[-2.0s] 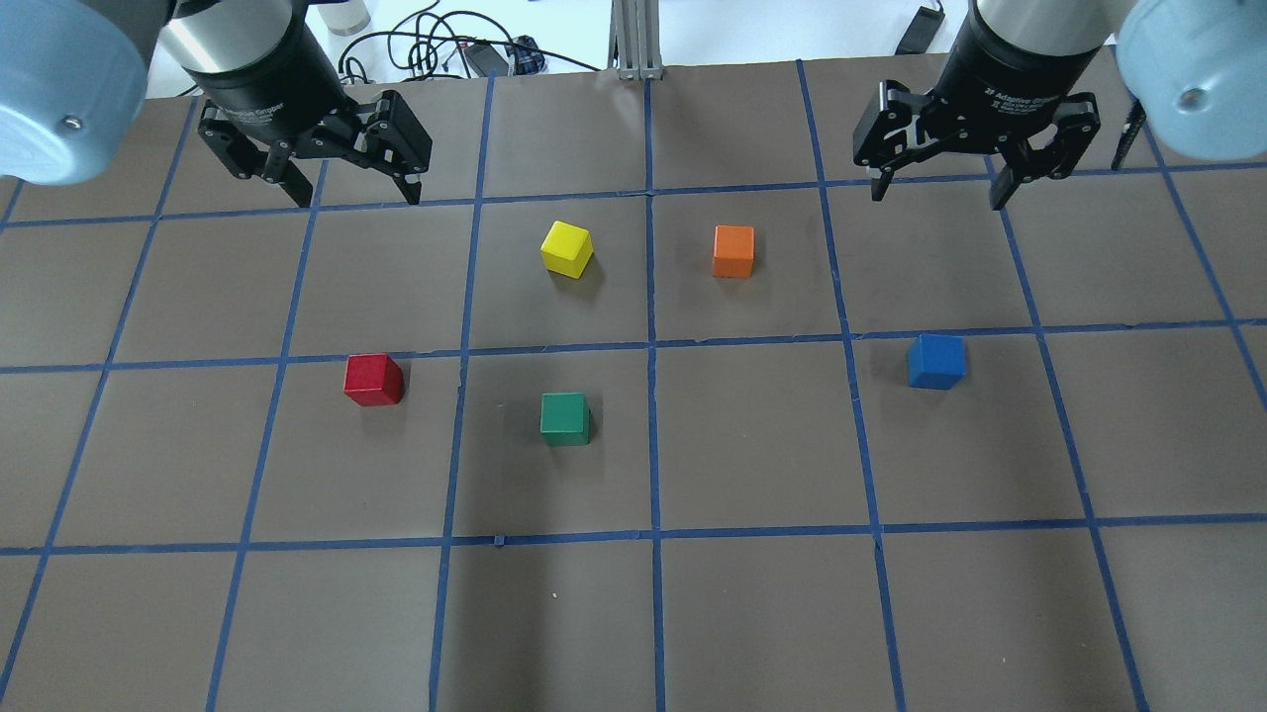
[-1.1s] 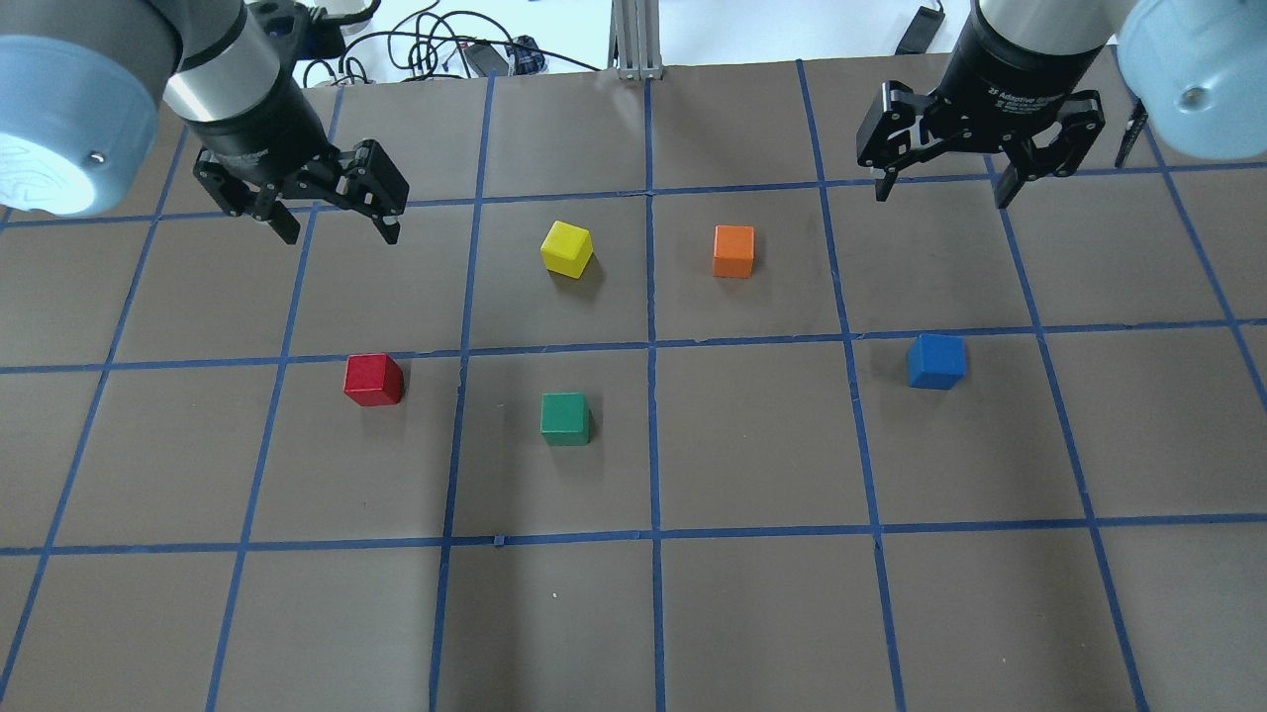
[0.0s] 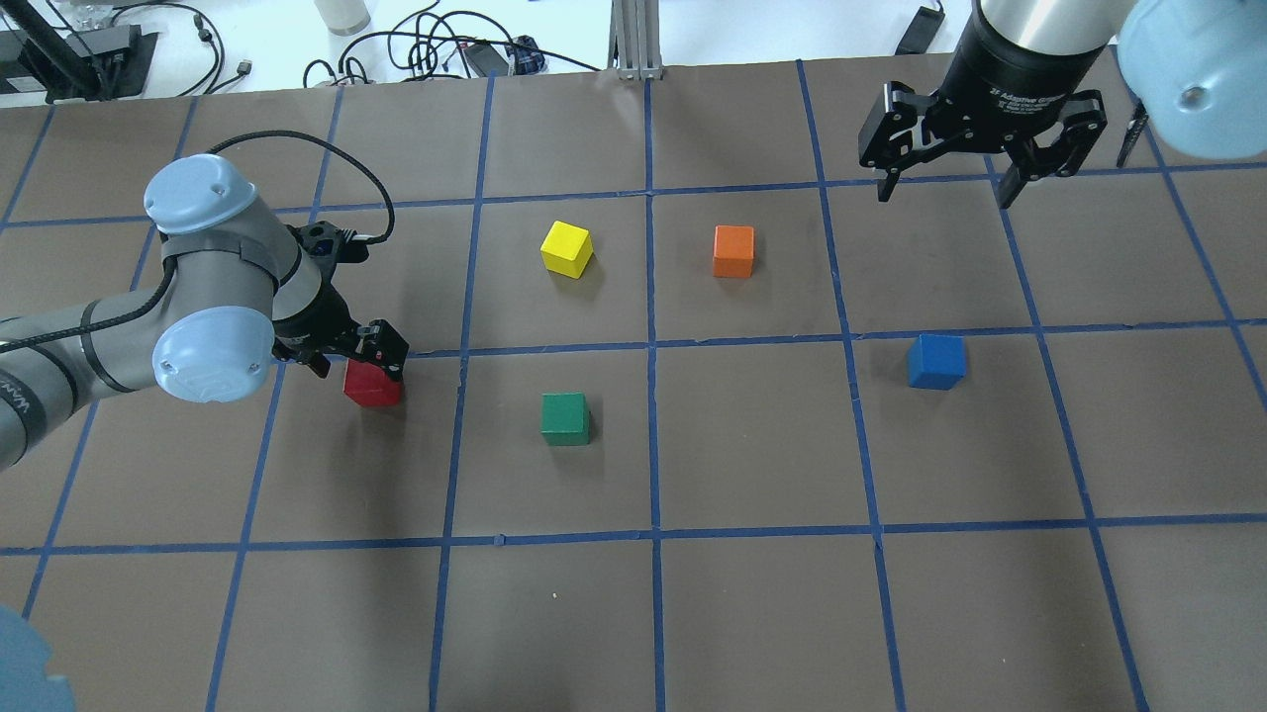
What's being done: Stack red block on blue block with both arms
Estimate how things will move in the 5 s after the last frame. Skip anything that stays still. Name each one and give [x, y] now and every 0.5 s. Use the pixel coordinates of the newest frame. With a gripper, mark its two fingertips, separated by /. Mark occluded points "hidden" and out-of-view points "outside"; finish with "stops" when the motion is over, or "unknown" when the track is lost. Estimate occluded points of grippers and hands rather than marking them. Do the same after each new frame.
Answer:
red block: [374, 380] [371, 373] [365, 335] [469, 268] [639, 308] [676, 342] [703, 374] stops
robot's left gripper: [328, 371]/[395, 374] [346, 380]/[393, 382] [333, 336]/[373, 338] [446, 270]/[489, 270] [617, 307]/[661, 306] [674, 356]/[716, 358] [679, 373]/[721, 374] [651, 353]/[724, 356] [543, 277]/[621, 277] [410, 246]/[496, 244] [317, 243]/[407, 242]
robot's right gripper: [887, 192]/[995, 199] [887, 193]/[996, 199] [887, 192]/[996, 198] [889, 189]/[998, 196] [891, 189]/[1000, 195] [891, 190]/[1000, 197] [891, 190]/[1000, 197] [888, 194]/[997, 202] [842, 240]/[946, 249] [728, 306]/[817, 317] [685, 348]/[761, 358]

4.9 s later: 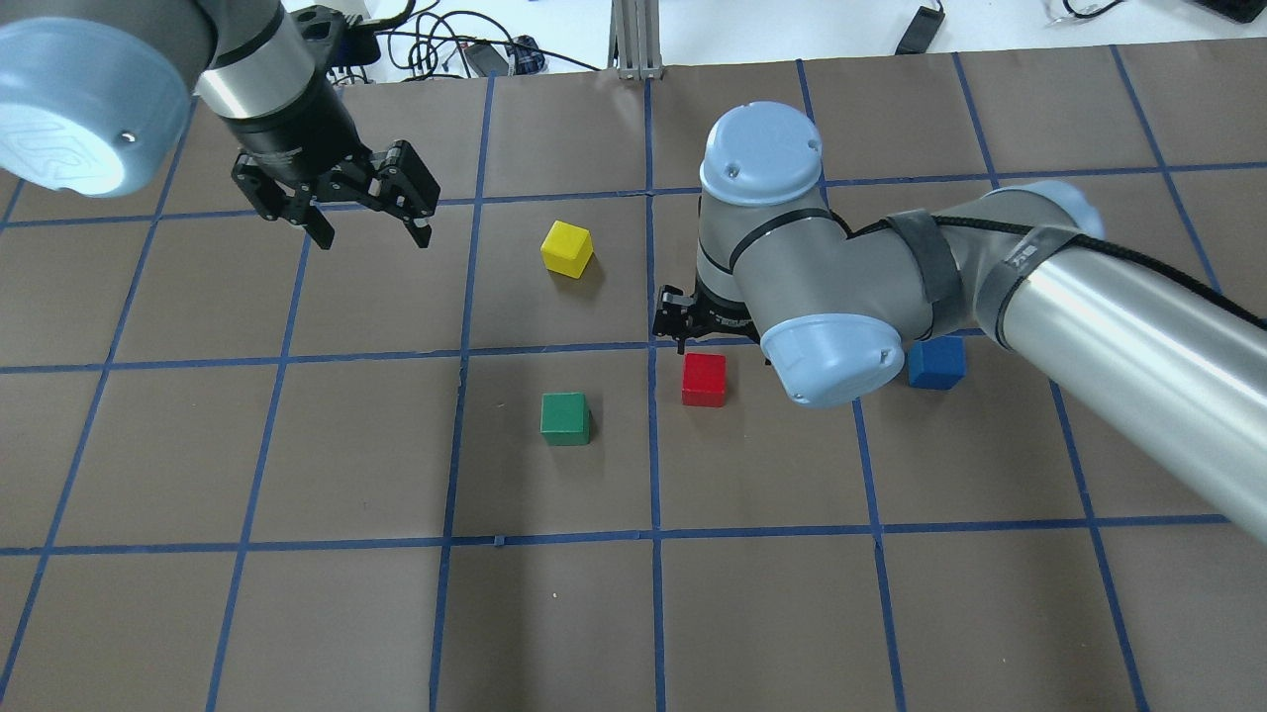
red block: [705, 380] [705, 380] [707, 378] [725, 363] [841, 344] [957, 325] [972, 327] [966, 332] [959, 339] stops
robot's left gripper: [333, 243]/[422, 241] [307, 257]/[398, 257] [310, 266]/[400, 265] [312, 267]/[402, 266] [309, 260]/[400, 259] [314, 263]/[404, 262] stops
robot's right gripper: [690, 343]/[768, 354] [679, 353]/[750, 362] [676, 356]/[741, 365] [705, 344]/[747, 346] [817, 301]/[864, 300] [944, 299]/[992, 300] [947, 310]/[994, 312] [942, 312]/[988, 313] [937, 319]/[983, 321] [926, 317]/[971, 320] [925, 313]/[970, 315]

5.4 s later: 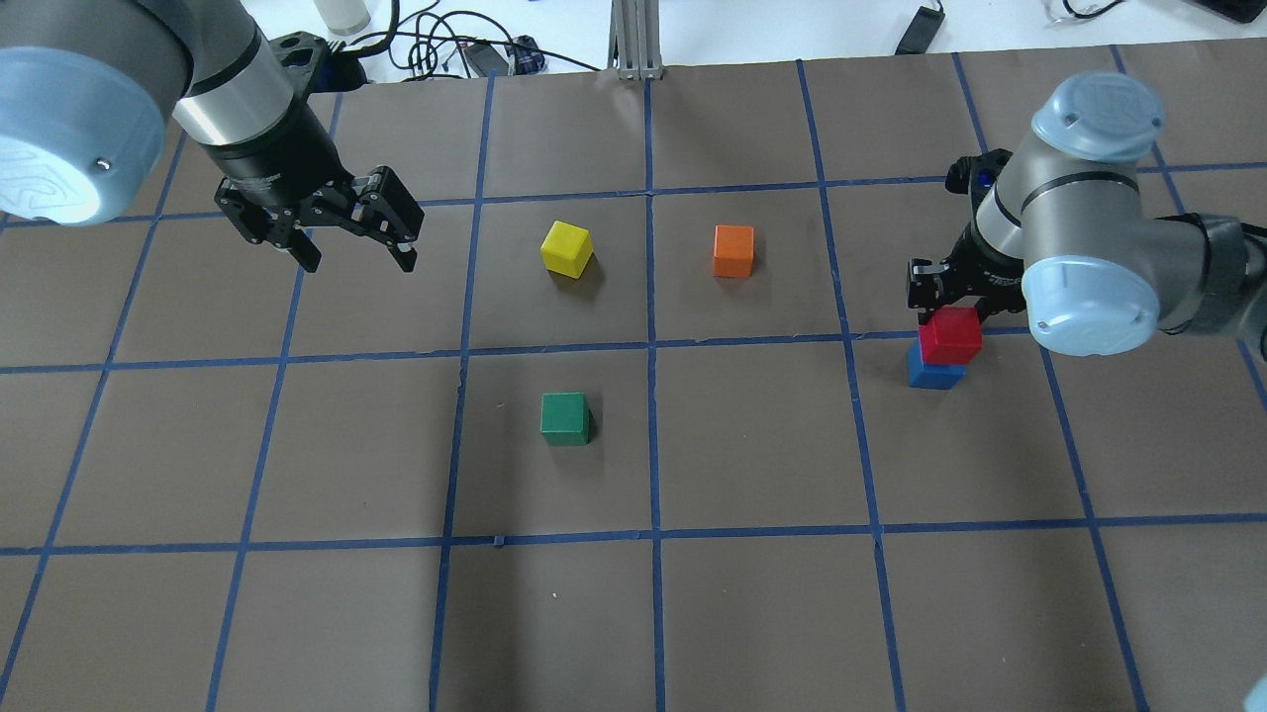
robot's left gripper: [320, 266]/[408, 265] [320, 266]/[409, 265] [320, 266]/[409, 264] [320, 266]/[409, 265] [321, 265]/[409, 264] [321, 265]/[409, 264] [321, 265]/[409, 264] [320, 264]/[409, 263] [316, 246]/[405, 244] [319, 201]/[414, 205] [352, 209]/[447, 214]
robot's right gripper: [926, 314]/[971, 317] [925, 320]/[970, 323] [925, 322]/[970, 324] [925, 320]/[970, 322] [926, 316]/[970, 318] [926, 319]/[970, 321] [920, 317]/[981, 320] [941, 282]/[1024, 282] [889, 224]/[982, 221] [801, 204]/[902, 207] [777, 178]/[876, 186]

